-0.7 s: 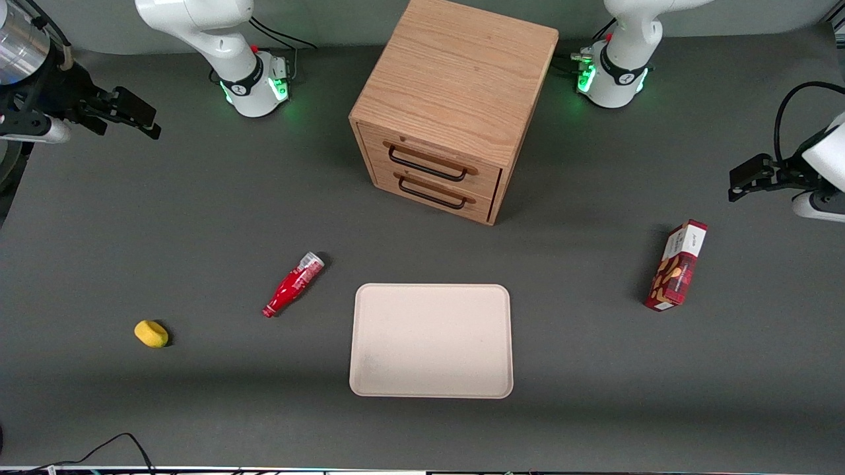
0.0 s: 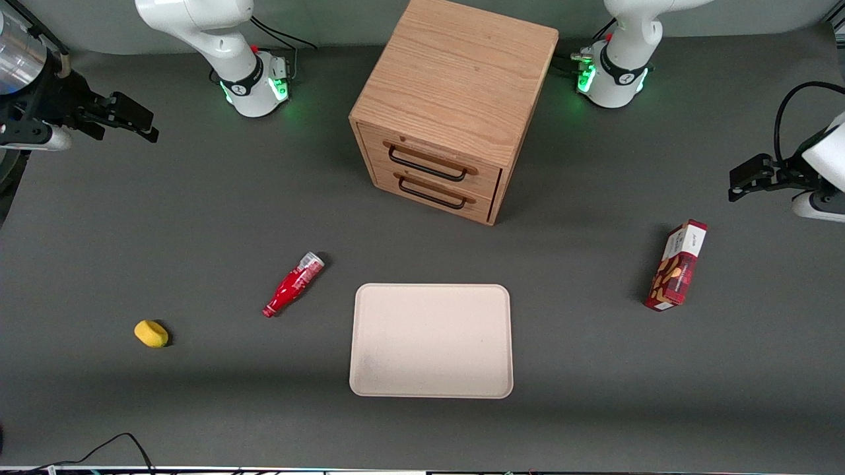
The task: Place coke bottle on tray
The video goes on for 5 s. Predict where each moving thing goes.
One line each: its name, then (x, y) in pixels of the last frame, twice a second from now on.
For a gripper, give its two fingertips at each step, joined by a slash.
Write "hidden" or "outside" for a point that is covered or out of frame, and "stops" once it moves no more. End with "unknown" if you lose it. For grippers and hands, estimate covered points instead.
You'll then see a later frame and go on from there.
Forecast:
red coke bottle: (294, 284) (294, 284) (294, 284) (294, 284) (294, 284) (294, 284) (292, 286) (274, 287) (239, 287) (254, 296) (309, 310)
gripper: (105, 136)/(154, 137) (123, 151)/(172, 154) (195, 210)/(235, 229) (256, 264)/(286, 287) (279, 276)/(304, 299) (286, 276)/(309, 298) (291, 279)/(305, 291) (275, 283)/(292, 293) (223, 282)/(247, 286) (261, 294)/(287, 291) (334, 318)/(356, 317)

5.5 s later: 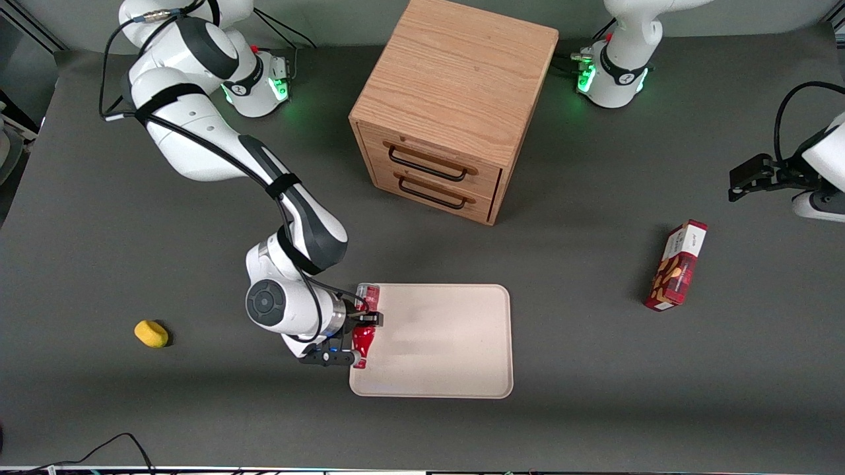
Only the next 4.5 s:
gripper: (360, 324)/(380, 324) (362, 328)/(382, 328) (356, 328)/(386, 328) (352, 329)/(386, 329) (353, 328)/(387, 329) (353, 330)/(387, 330) (338, 331)/(375, 332) (231, 278)/(278, 284) (90, 167)/(138, 183) (106, 135)/(149, 150)

